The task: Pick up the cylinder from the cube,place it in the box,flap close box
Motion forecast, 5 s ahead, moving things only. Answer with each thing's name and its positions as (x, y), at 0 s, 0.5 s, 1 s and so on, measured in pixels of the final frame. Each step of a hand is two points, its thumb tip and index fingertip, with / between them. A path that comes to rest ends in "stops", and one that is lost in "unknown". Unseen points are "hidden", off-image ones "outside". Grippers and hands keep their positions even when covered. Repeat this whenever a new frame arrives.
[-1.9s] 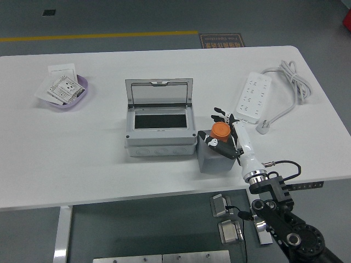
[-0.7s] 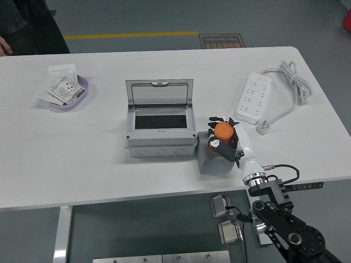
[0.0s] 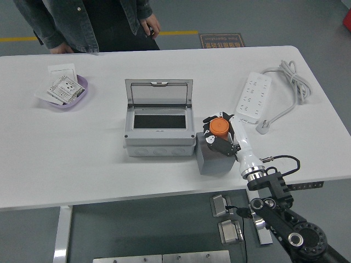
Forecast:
orange cylinder: (219, 133) (212, 119) (186, 109) (172, 109) (173, 110) (173, 110) (171, 109) (169, 114) (167, 122) hidden hidden
white and black robot hand: (206, 133)/(203, 121) (197, 121)/(194, 110) (174, 116)/(170, 104) (160, 118)/(156, 103) (162, 118)/(157, 104) (162, 118)/(157, 104) (159, 118)/(154, 103) (151, 119)/(152, 103) (137, 122)/(146, 102) (127, 122)/(138, 100) (137, 79)/(150, 59)
human hand on the left: (73, 53)/(67, 59) (106, 43)/(106, 50) (122, 49)/(120, 56) (144, 84)/(138, 93) (148, 90)/(141, 102) (147, 89)/(141, 102) (147, 89)/(141, 102) (147, 89)/(141, 102) (147, 89)/(141, 102) (148, 87)/(142, 100) (149, 85)/(142, 100)
human hand on the right: (149, 35)/(153, 38) (205, 41)/(208, 47) (191, 51)/(192, 60) (166, 76)/(170, 91) (162, 78)/(166, 98) (163, 75)/(166, 98) stops

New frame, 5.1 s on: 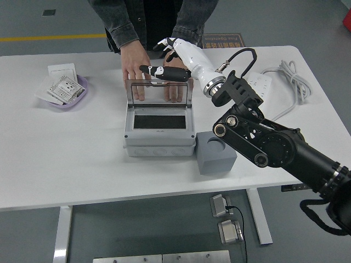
transparent hinged box lid: (159, 93) (159, 93) (159, 96) (159, 108) (160, 120) stops
white and black robot hand: (140, 68)/(153, 48) (152, 80)/(167, 65) (149, 92)/(162, 75) (148, 110)/(159, 91) (158, 115)/(169, 96) (182, 99)/(195, 83) (244, 63)/(258, 52) (287, 60)/(294, 55) (312, 60)/(312, 57) (323, 60)/(322, 57) (322, 61)/(323, 57)
human hand on the left: (149, 85)/(142, 100) (149, 85)/(142, 100) (148, 85)/(142, 100) (148, 86)/(142, 99) (142, 76)/(138, 88) (127, 51)/(127, 60) outside outside outside outside outside
human hand on the right: (163, 76)/(167, 100) (163, 75)/(167, 100) (163, 75)/(167, 100) (162, 75)/(167, 99) (121, 60)/(125, 79) (25, 23)/(21, 31) outside outside outside outside outside

